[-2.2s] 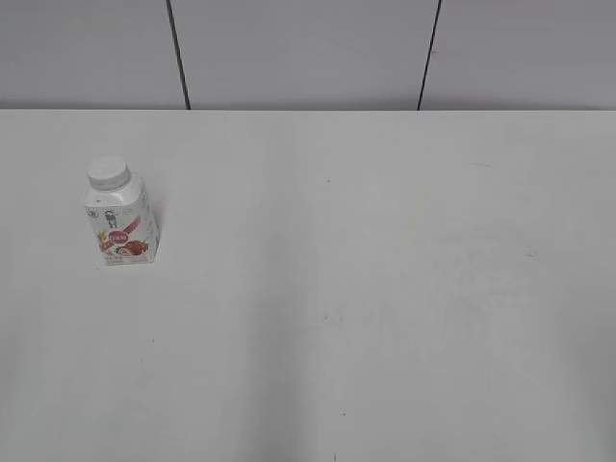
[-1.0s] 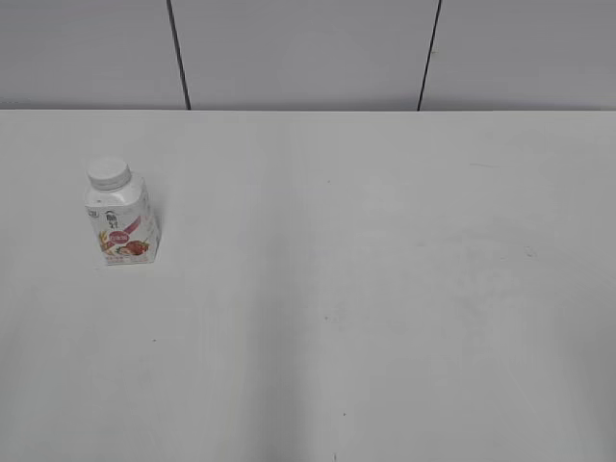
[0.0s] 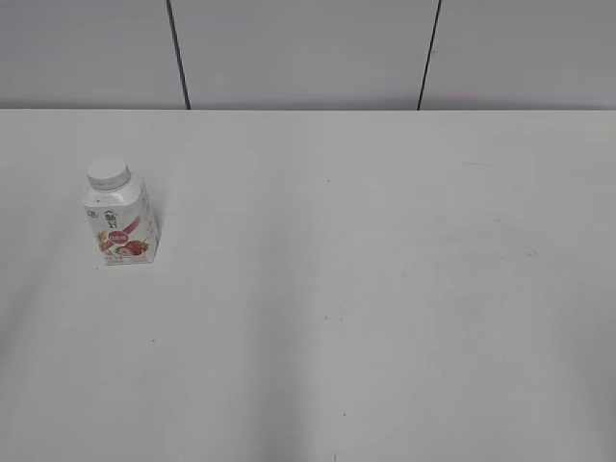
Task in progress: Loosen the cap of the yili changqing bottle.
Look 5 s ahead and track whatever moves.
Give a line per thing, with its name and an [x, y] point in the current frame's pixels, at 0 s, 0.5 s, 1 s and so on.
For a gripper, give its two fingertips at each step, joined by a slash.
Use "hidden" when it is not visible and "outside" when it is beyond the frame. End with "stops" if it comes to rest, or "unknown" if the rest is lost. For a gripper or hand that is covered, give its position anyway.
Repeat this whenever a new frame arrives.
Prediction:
robot's left gripper: outside outside outside/[4, 112] [48, 142]/[88, 164] [21, 191]/[51, 218] [50, 189]/[59, 225] [65, 199]/[70, 231] [105, 212]/[107, 244] [133, 212]/[133, 245] [143, 209]/[142, 242] [146, 221]/[144, 252]

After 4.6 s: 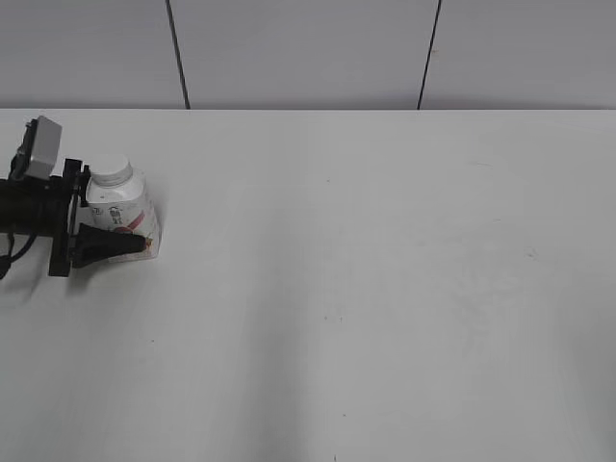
white yogurt bottle: [123, 208] [123, 208] [123, 207] [137, 206] [211, 205] [283, 203] [310, 213] [312, 227] [312, 233] stops
robot's left gripper: [144, 211]/[143, 243] [145, 221]/[144, 252] [141, 222]/[141, 249] [148, 225]/[148, 248] [226, 224]/[224, 249] [303, 219]/[306, 244] [325, 229]/[330, 255] [322, 246]/[326, 273] stops

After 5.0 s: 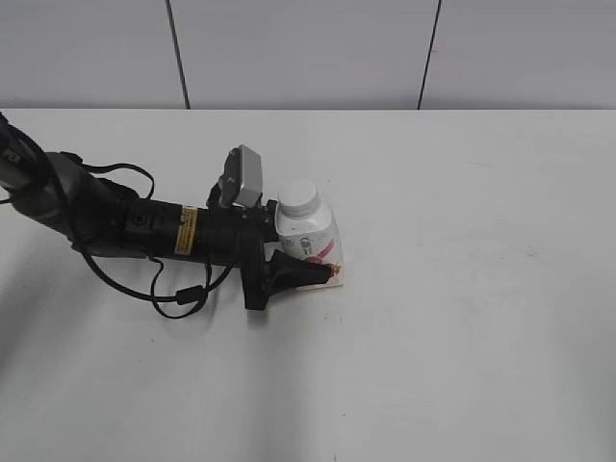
white yogurt bottle: [309, 236] [318, 237] [322, 238] stops

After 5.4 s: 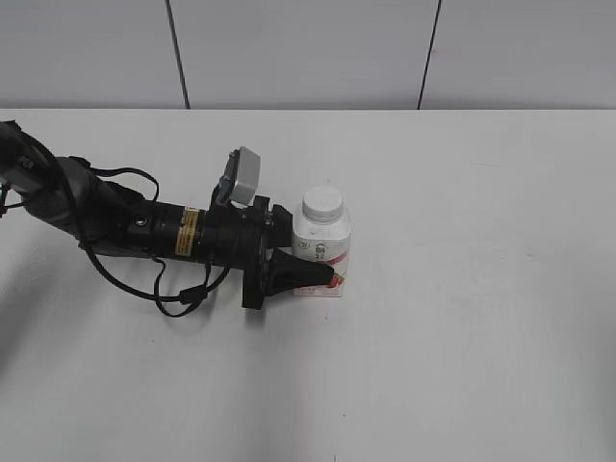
robot's right gripper: outside outside outside [444, 142]/[494, 153] [344, 148]/[389, 157] [311, 165]/[355, 172] [297, 186]/[340, 192] [299, 194]/[342, 199] [295, 196]/[349, 202] [287, 205]/[341, 209] [300, 205]/[340, 207]

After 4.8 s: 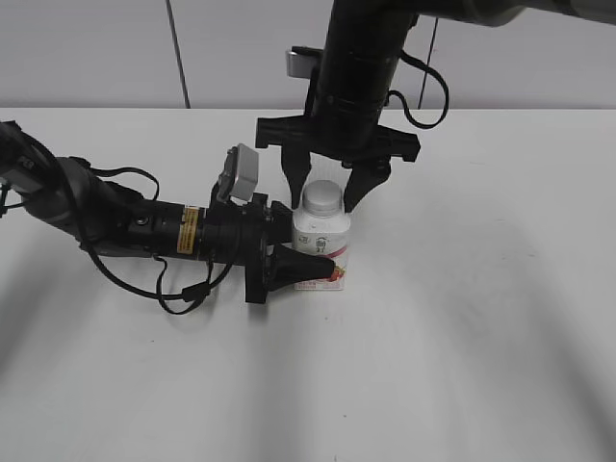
white yogurt bottle: [321, 237] [321, 232] [321, 232] [320, 235] [319, 238] [317, 241] [315, 244] [315, 246] stops
robot's left gripper: [331, 245]/[334, 269] [332, 243]/[335, 267] [332, 242]/[335, 265] [331, 245]/[334, 268] [330, 251]/[332, 274] [330, 255]/[331, 279] [328, 257]/[327, 282] [328, 258]/[327, 282] [328, 260]/[326, 285] stops
robot's right gripper: [295, 205]/[342, 207] [300, 202]/[338, 202] [302, 202]/[335, 193] [309, 208]/[329, 189] [316, 212]/[323, 187] [318, 214]/[321, 188] [316, 217]/[319, 191] [316, 217]/[319, 191] [310, 220]/[318, 186] [301, 190]/[319, 158] [292, 165]/[343, 162]

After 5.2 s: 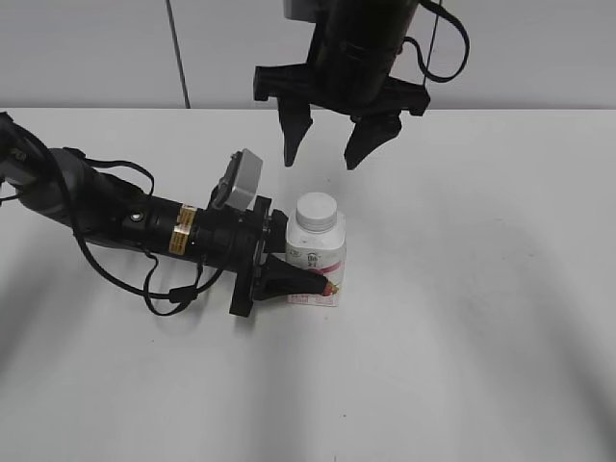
robot's right gripper: [291, 163]/[344, 165] [296, 187]/[350, 192] [285, 206]/[338, 214] [290, 206]/[339, 213] [290, 213]/[338, 219] [296, 215]/[335, 217] [302, 225]/[326, 208] [310, 229]/[318, 205] [312, 230]/[316, 204] [311, 231]/[315, 202] [308, 222]/[316, 190]

